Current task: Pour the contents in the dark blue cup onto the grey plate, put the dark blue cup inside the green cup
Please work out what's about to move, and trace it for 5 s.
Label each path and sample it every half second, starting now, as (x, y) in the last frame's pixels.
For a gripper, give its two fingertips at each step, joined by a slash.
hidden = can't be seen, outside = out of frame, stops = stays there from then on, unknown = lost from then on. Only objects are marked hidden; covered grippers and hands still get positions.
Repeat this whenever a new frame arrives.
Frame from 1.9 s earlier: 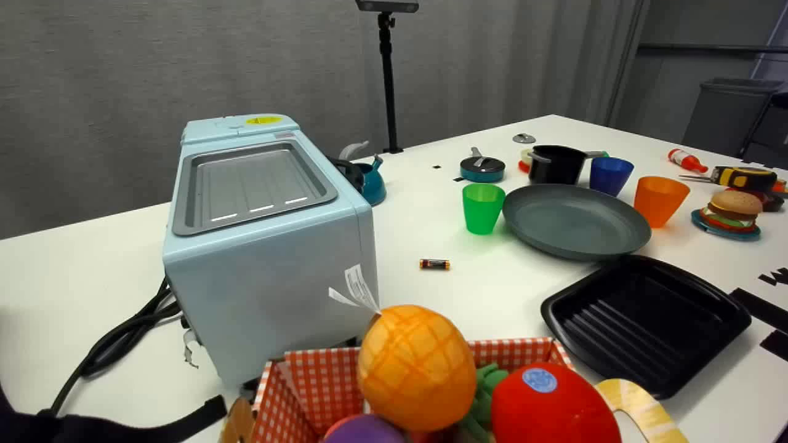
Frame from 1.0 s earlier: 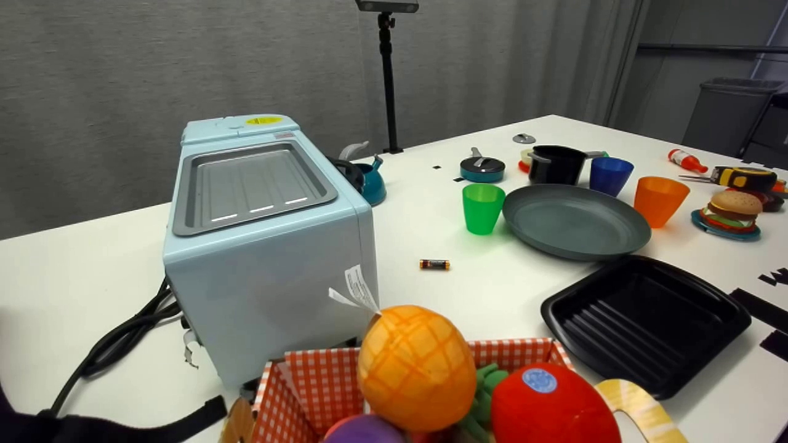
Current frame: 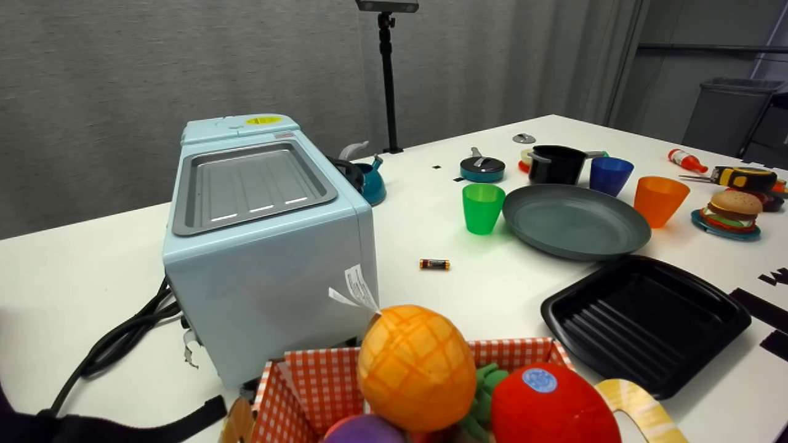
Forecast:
gripper: outside outside (734, 27)/(686, 27) (733, 26)/(685, 26) (707, 44)/(660, 47) (665, 94)/(619, 100) (641, 102)/(596, 107) (637, 101)/(592, 106) (637, 106)/(592, 111) (644, 131)/(600, 139) (640, 151)/(598, 161)

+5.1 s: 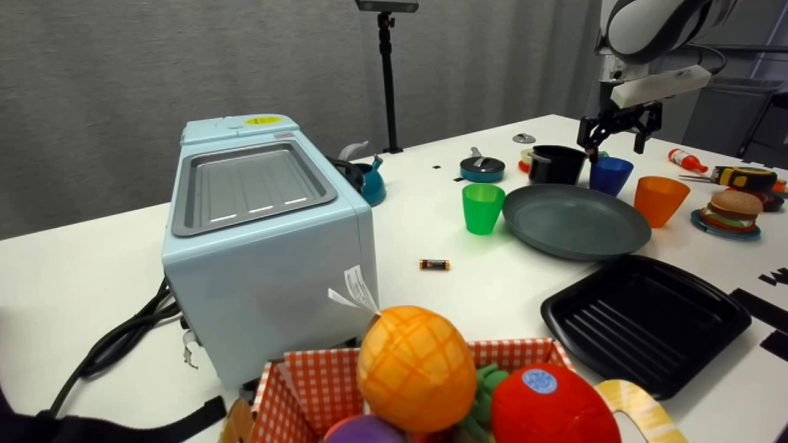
dark blue cup: (611, 177) (612, 179) (612, 180) (613, 179) (614, 169) (614, 160) (616, 129) (630, 123) (640, 126) stops
gripper: (637, 153)/(595, 163) (631, 153)/(590, 163) (633, 164)/(592, 175) (634, 167)/(593, 178) (629, 169)/(596, 178) (629, 158)/(597, 167) (629, 117)/(596, 125) (640, 109)/(610, 118) (649, 111)/(620, 120) stops

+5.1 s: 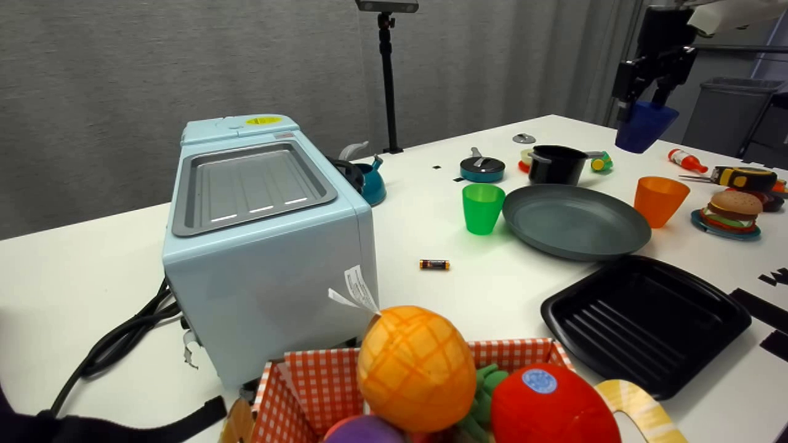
dark blue cup: (645, 127) (624, 134) (575, 138) (557, 131) (539, 124) (542, 105) (547, 74) (546, 45) (552, 22) (550, 5) hidden
yellow toy fry: hidden hidden hidden hidden hidden hidden hidden hidden (560, 203) (558, 226) (558, 230)
yellow toy fry: hidden hidden hidden hidden hidden hidden hidden hidden (583, 186) (587, 231) (587, 240)
yellow toy fry: hidden hidden hidden hidden hidden hidden hidden hidden (591, 98) (608, 209) (612, 231)
yellow toy fry: hidden hidden hidden hidden hidden hidden hidden hidden hidden (570, 9) (569, 41)
gripper: (654, 112)/(624, 120) (630, 120)/(603, 129) (584, 123)/(557, 130) (562, 119)/(536, 124) (548, 120)/(524, 123) (556, 91)/(534, 91) (564, 64)/(545, 62) (558, 32)/(543, 28) (578, 12)/(566, 5) outside outside

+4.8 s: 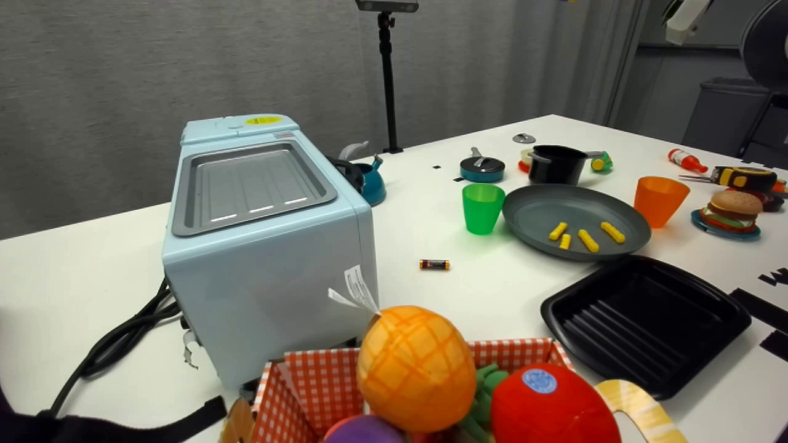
dark blue cup: hidden hidden hidden hidden (480, 11) (495, 31) (514, 59) (524, 85) (524, 119) (510, 133) (493, 145)
yellow toy fry: (569, 0) (571, 102) (596, 214) stops
yellow toy fry: hidden (576, 20) (537, 226) stops
gripper: outside outside outside outside outside (497, 32)/(470, 22) (525, 53)/(495, 48) (536, 73)/(504, 76) (534, 105)/(504, 114) (518, 121)/(487, 130) (502, 131)/(472, 139)

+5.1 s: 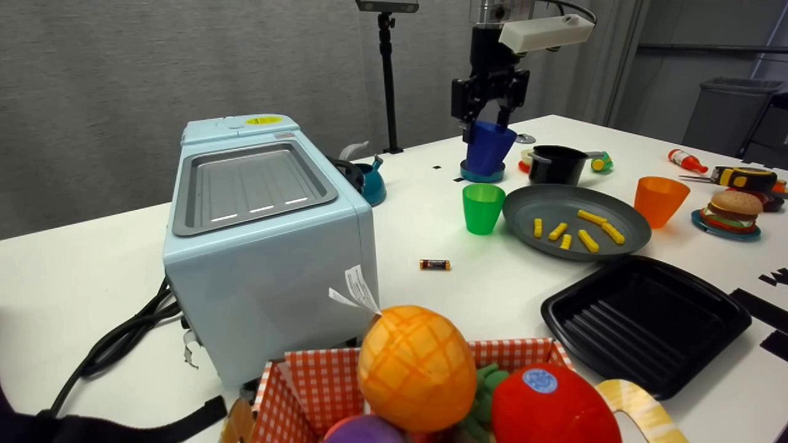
dark blue cup: (489, 148) (488, 157) (488, 167) (487, 176) (485, 183) (480, 196) stops
gripper: (499, 134)/(469, 143) (494, 149)/(464, 158) (495, 155)/(466, 165) (498, 163)/(470, 173) (499, 162)/(464, 175) (497, 158)/(462, 170) (501, 131)/(465, 141) (528, 87)/(492, 96) (555, 76)/(522, 83) (596, 75)/(568, 81) (624, 77)/(597, 83)

